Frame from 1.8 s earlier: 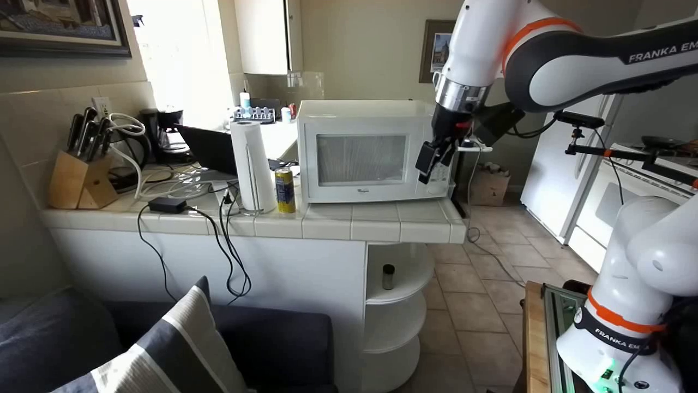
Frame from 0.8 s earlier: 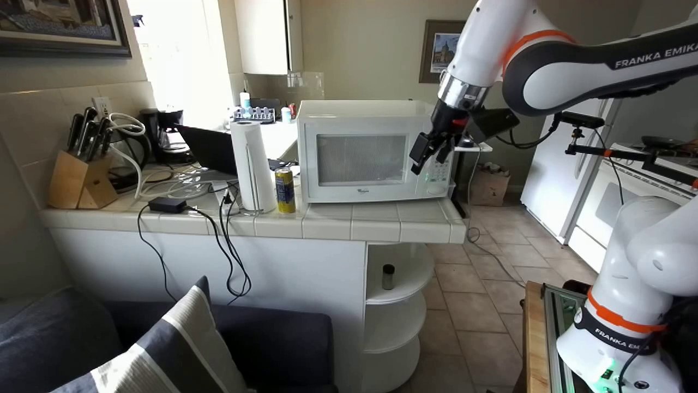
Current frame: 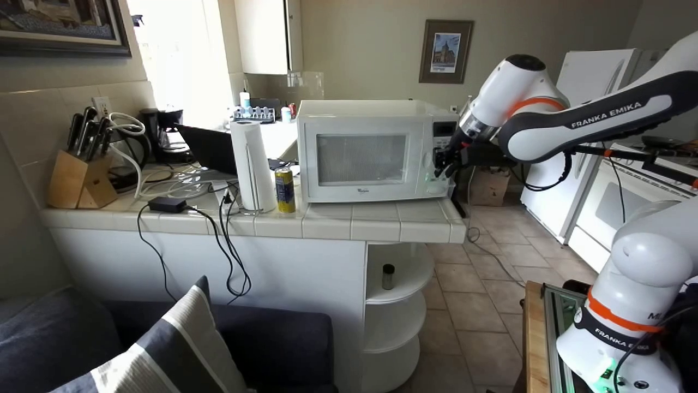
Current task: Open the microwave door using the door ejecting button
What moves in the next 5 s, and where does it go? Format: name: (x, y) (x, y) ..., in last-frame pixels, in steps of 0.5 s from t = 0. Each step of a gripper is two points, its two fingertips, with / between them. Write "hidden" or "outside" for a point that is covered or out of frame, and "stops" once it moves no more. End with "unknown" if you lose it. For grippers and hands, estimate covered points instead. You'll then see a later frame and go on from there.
gripper: (446, 175)/(436, 175) (445, 179)/(444, 179) (446, 189)/(446, 189) (445, 189)/(445, 189) (447, 189)/(447, 189) (446, 192)/(446, 192) (444, 191)/(443, 191) stops

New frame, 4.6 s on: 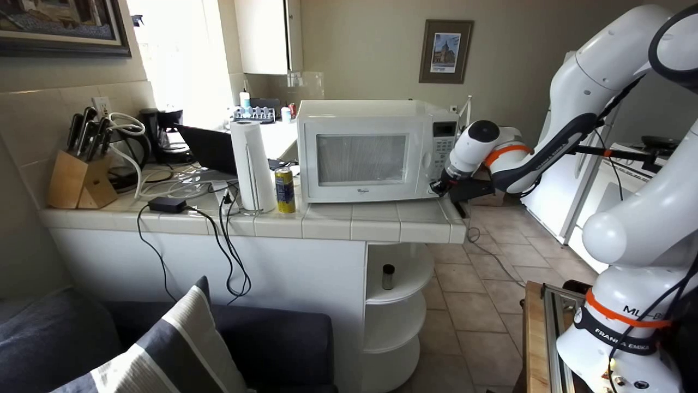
gripper: (440, 194)/(440, 194) (440, 194)/(440, 194) (439, 194)/(439, 194) (439, 193)/(439, 193) (438, 191)/(437, 191) (438, 191)/(437, 191) (437, 191)/(437, 191) (440, 193)/(440, 193) (454, 203)/(454, 203) (467, 194)/(467, 194) (471, 167)/(470, 167)

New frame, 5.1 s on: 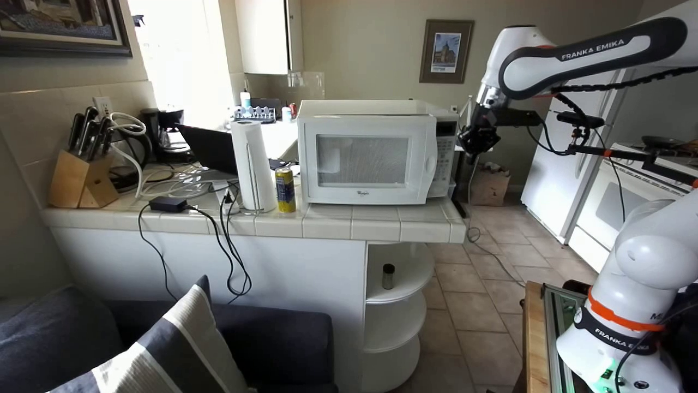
gripper: (470, 164)/(469, 164) (457, 146)/(456, 146) (444, 144)/(443, 144) (438, 150)/(438, 150) (438, 153)/(437, 152) (448, 164)/(448, 164) (461, 159)/(461, 159) (462, 139)/(461, 139) (446, 124)/(446, 124) (437, 116)/(437, 116) (430, 123)/(430, 123)

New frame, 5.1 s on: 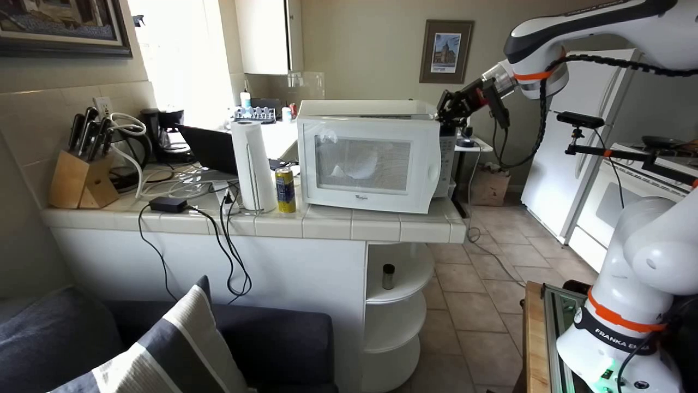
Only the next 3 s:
white microwave door: (370, 164) (369, 169) (362, 176) (353, 182) (341, 186) (329, 190) (323, 191)
gripper: (429, 127)/(429, 126) (431, 142)/(431, 142) (443, 153)/(443, 153) (449, 152)/(445, 149) (460, 156)/(442, 155) (478, 150)/(454, 158) (479, 150)/(454, 158)

